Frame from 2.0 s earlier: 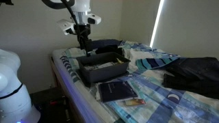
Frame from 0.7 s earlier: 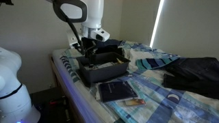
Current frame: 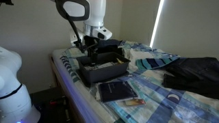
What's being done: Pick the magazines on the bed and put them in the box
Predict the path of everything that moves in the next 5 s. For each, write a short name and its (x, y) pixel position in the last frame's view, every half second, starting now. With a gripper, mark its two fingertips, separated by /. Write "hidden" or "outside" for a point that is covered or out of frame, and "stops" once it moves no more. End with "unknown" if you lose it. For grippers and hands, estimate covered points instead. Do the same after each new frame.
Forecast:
gripper: (93, 66)/(90, 57) (99, 67)/(96, 57) (105, 76)/(104, 64) (105, 77)/(104, 65) (109, 81)/(108, 69) (115, 90)/(113, 77) (120, 100)/(118, 85) (120, 106)/(119, 89) (115, 105)/(113, 88) (111, 104)/(108, 87) (111, 103)/(108, 86)

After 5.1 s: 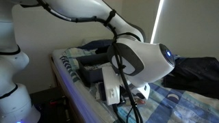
dark blue magazine: (117, 90) (116, 86) (117, 84) stops
gripper: (112, 103)/(108, 86) (112, 96)/(111, 88) (115, 90)/(114, 89) (116, 89)/(116, 88) (117, 94)/(115, 84) (119, 97)/(115, 81) (119, 96)/(115, 80) (118, 94)/(115, 78) (117, 92)/(114, 78) stops

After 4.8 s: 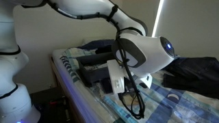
dark blue magazine: (118, 85) (118, 85) (118, 85) (117, 84) (117, 83) (118, 80) (119, 77) (120, 71) (123, 64) (124, 54) (120, 50)
gripper: (117, 93)/(113, 78) (117, 93)/(113, 79) (115, 93)/(112, 79) (115, 93)/(112, 79) (115, 92)/(112, 77) (114, 89)/(111, 77) (114, 83)/(113, 79) (117, 74)/(117, 73) (120, 64)/(120, 63) (120, 52)/(120, 52) (113, 44)/(113, 43)

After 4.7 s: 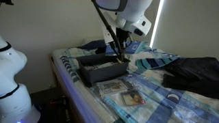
dark blue magazine: (124, 48) (116, 52) (109, 55) (102, 59) (101, 62) (101, 65) (100, 67) stops
gripper: (118, 47)/(118, 47) (109, 43)/(108, 43) (101, 47)/(101, 47) (98, 58)/(98, 57) (98, 64)/(98, 63) (101, 67)/(100, 61) (107, 64)/(104, 52) (111, 60)/(108, 48) (115, 65)/(113, 52) (116, 77)/(115, 62) (115, 83)/(114, 68)

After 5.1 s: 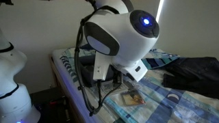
white magazine in plastic sleeve: (113, 87) (113, 87) (113, 87) (113, 87) (113, 87) (113, 87) (113, 87) (113, 87) (113, 87) (115, 85) (119, 78)
gripper: (115, 83)/(114, 68) (115, 86)/(115, 70) (115, 91)/(115, 75) (114, 98)/(114, 82) (115, 98)/(115, 83) (115, 95)/(114, 80) (114, 97)/(113, 82) (113, 100)/(113, 85) (113, 96)/(112, 88) (115, 91)/(115, 90) (125, 74)/(125, 74)

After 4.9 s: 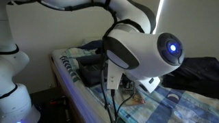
white magazine in plastic sleeve: (119, 81) (120, 69) (122, 57) (123, 46) (115, 49) (109, 55) (103, 62) (103, 65) stops
gripper: (122, 79)/(122, 79) (130, 61)/(130, 61) (128, 48)/(128, 47) (119, 43)/(119, 43) (112, 46)/(112, 46) (105, 53)/(105, 52) (106, 62)/(106, 61) (107, 67)/(106, 63) (108, 67)/(106, 56) (111, 65)/(108, 52) (116, 61)/(113, 48)

